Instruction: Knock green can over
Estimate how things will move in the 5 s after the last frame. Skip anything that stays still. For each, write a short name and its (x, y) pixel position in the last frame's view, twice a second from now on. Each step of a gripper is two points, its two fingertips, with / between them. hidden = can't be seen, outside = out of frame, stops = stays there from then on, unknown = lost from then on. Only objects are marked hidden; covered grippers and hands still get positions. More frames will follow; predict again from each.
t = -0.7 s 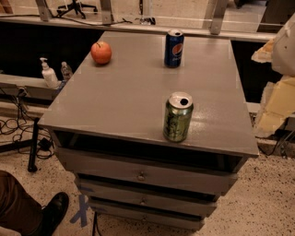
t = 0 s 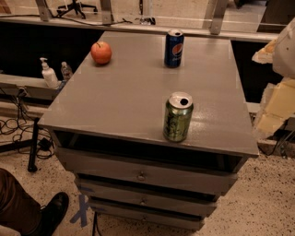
green soda can: (178, 117) (178, 117) (178, 117) (178, 117) (178, 117) (177, 116) (175, 115) (170, 111) (158, 98) (145, 88) (134, 88)
robot gripper: (258, 135)/(254, 58) (240, 139)/(246, 69) (223, 142)/(238, 81) (206, 142)/(230, 90) (193, 136)/(220, 94) (179, 131)/(207, 91) (164, 126)/(193, 88) (150, 119)/(179, 83) (136, 107)/(164, 72) (123, 94)/(150, 59) (123, 88)/(149, 52)

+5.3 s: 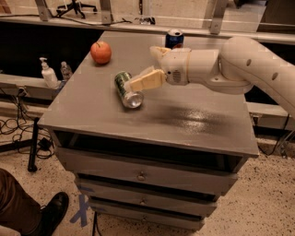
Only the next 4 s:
green soda can: (129, 90) (121, 92) (112, 94) (114, 94) (118, 93) (124, 91) (130, 90) (131, 89) (126, 91)
robot gripper: (126, 87)/(151, 49) (137, 91)/(161, 52) (148, 94)/(171, 55) (157, 99)/(179, 60) (160, 102)/(183, 63) (162, 105)/(184, 65) (163, 107)/(185, 67) (160, 111)/(181, 71) (154, 116)/(175, 77)

